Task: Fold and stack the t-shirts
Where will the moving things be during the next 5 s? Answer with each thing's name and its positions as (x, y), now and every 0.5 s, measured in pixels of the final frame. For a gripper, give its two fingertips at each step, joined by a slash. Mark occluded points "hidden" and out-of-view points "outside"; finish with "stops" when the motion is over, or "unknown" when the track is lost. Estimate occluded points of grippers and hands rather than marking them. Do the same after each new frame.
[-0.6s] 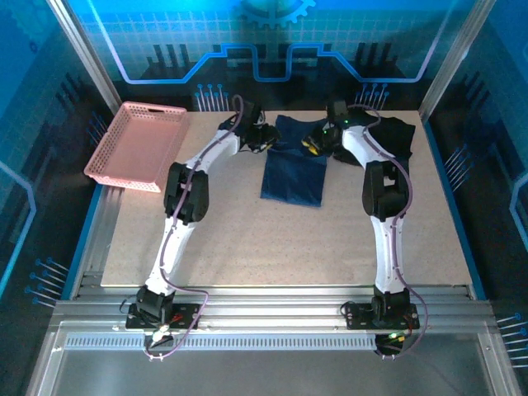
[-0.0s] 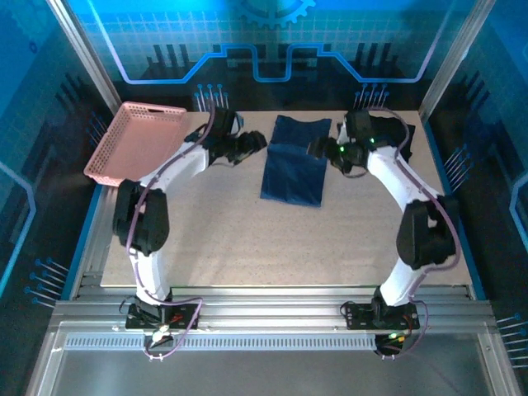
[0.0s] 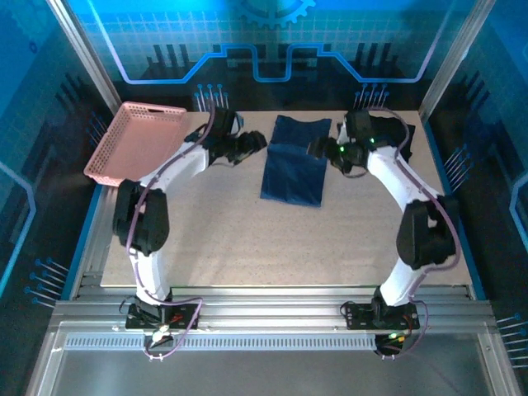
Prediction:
navy t-shirt with cartoon print: (295, 161) (296, 161) (297, 162) (293, 182) (287, 215) (285, 235) (285, 226) (286, 219) (290, 214) (298, 209) (305, 205)
robot's left gripper: (251, 154)/(264, 145) (255, 197)/(267, 188) (266, 192)/(273, 186) (262, 205)/(263, 205) (258, 259)/(260, 259) (250, 260)/(251, 260) (252, 225)/(252, 224) (255, 206)/(256, 205) (263, 192)/(263, 191) (254, 173)/(266, 160) (250, 164)/(258, 158)
robot's right gripper: (311, 153)/(330, 163) (310, 194)/(325, 207) (311, 196)/(319, 205) (316, 205)/(317, 205) (323, 258)/(323, 258) (324, 263)/(325, 263) (325, 230)/(325, 230) (324, 210)/(324, 210) (327, 200)/(327, 200) (341, 189)/(350, 200) (343, 173)/(348, 179)

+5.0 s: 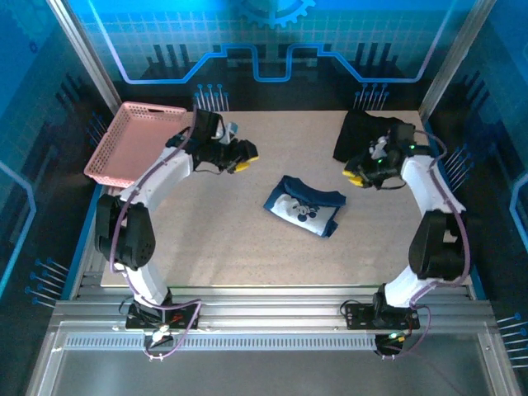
navy t-shirt with cartoon print: (305, 205) (304, 201) (304, 196) (303, 194) (302, 193) (302, 192) (303, 179) (316, 149) (344, 135) (372, 139) (378, 142)
robot's left gripper: (249, 164)/(258, 157) (282, 203)/(283, 203) (281, 205)/(282, 205) (279, 203)/(286, 200) (233, 152)/(248, 141) (202, 177)/(219, 164) (183, 194)/(203, 179) (184, 198)/(204, 185) (185, 200)/(205, 188) (184, 206)/(206, 194) (172, 210)/(197, 198)
robot's right gripper: (343, 172)/(349, 178) (309, 217)/(309, 217) (309, 191)/(310, 192) (311, 157)/(321, 168) (330, 184)/(351, 198) (315, 195)/(335, 206) (315, 187)/(316, 187) (326, 124)/(327, 125) (353, 122)/(354, 122) (389, 125)/(393, 125) (390, 154)/(416, 166)

